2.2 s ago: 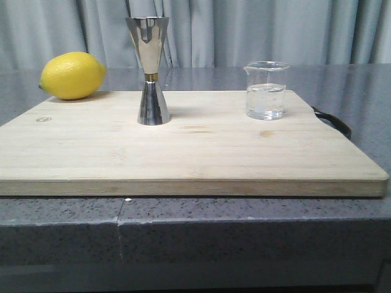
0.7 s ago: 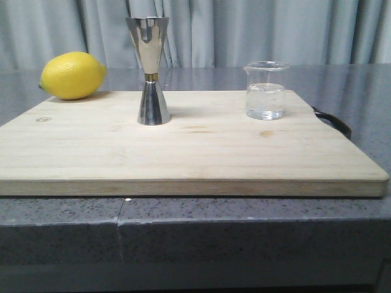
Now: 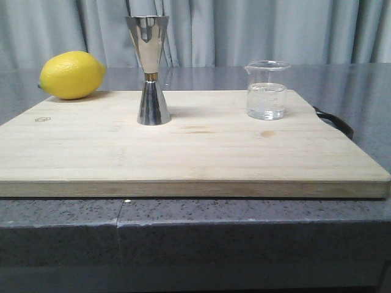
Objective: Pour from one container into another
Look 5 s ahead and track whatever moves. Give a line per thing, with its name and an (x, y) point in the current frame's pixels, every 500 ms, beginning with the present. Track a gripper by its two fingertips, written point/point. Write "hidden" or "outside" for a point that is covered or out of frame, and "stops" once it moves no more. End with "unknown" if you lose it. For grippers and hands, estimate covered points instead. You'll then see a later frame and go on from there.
steel jigger: (150, 71) (150, 71) (150, 71) (150, 71) (150, 71) (150, 71) (150, 71) (157, 53) (164, 22) (165, 20) (165, 23)
robot's left gripper: outside outside outside (35, 74)/(47, 70) (120, 78)/(132, 79) (147, 88)/(159, 89) (172, 92)/(180, 94) (181, 77)/(186, 76) (189, 36)/(194, 33) (190, 40)/(195, 37) (190, 47)/(194, 44)
robot's right gripper: outside outside (349, 39)/outside (309, 68)/(350, 65) (308, 63)/(349, 61) (306, 60)/(347, 57) (301, 68)/(342, 64) (290, 66)/(329, 60) (269, 74)/(305, 67) (253, 84)/(288, 76) (238, 81)/(271, 74)

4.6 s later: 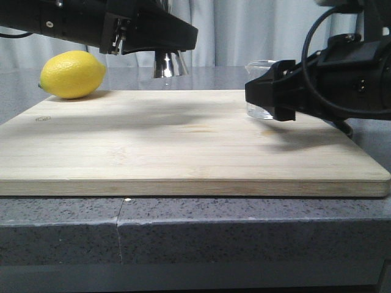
steel jigger: (165, 21) (165, 24) (165, 26) (165, 32) (166, 40) (166, 47) (165, 51) (165, 53) (166, 48) (167, 45) (167, 45)
small glass beaker: (266, 90) (265, 90) (264, 89) (253, 50) hidden hidden hidden hidden hidden hidden hidden
robot's left gripper: (190, 43)/(194, 40) (190, 48)/(194, 45) (190, 48)/(194, 45) (190, 54)/(194, 52) (193, 58)/(195, 56) (193, 64)/(194, 62) (191, 69)/(192, 68) (190, 71)/(191, 70) (192, 65)/(193, 63) (193, 61)/(194, 59) (193, 61)/(194, 59)
robot's right gripper: (251, 89)/(286, 81) (236, 85)/(269, 78) (238, 87)/(262, 81) (231, 58)/(255, 50) outside outside outside outside outside outside outside

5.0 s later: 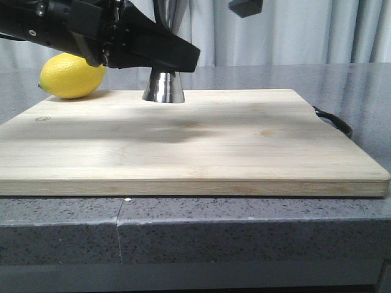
small glass beaker: hidden hidden hidden hidden hidden hidden (269, 11) (260, 38) (252, 65) (247, 81) (248, 82)
robot's right gripper: outside outside outside outside outside outside (241, 43)/(257, 35) (225, 79)/(240, 73) (220, 86)/(235, 80) (220, 87)/(235, 82) (220, 94)/(239, 87)

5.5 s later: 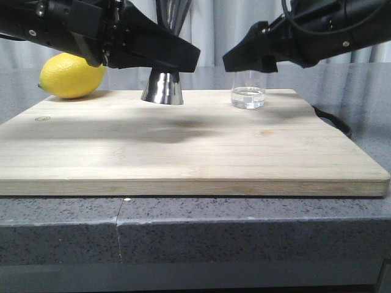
steel jigger: (168, 47) (146, 41) (128, 37) (107, 54) (108, 71) stops
robot's left gripper: (193, 60)/(194, 59) (174, 57)/(175, 57) (153, 50)/(154, 50) (133, 69)/(135, 70) (133, 85)/(134, 87) (135, 87)/(137, 88) (134, 95)/(137, 97) (132, 97)/(137, 100) (66, 71)/(68, 70) outside outside
robot's right gripper: (225, 62)/(249, 55) outside outside outside outside outside outside outside outside outside outside

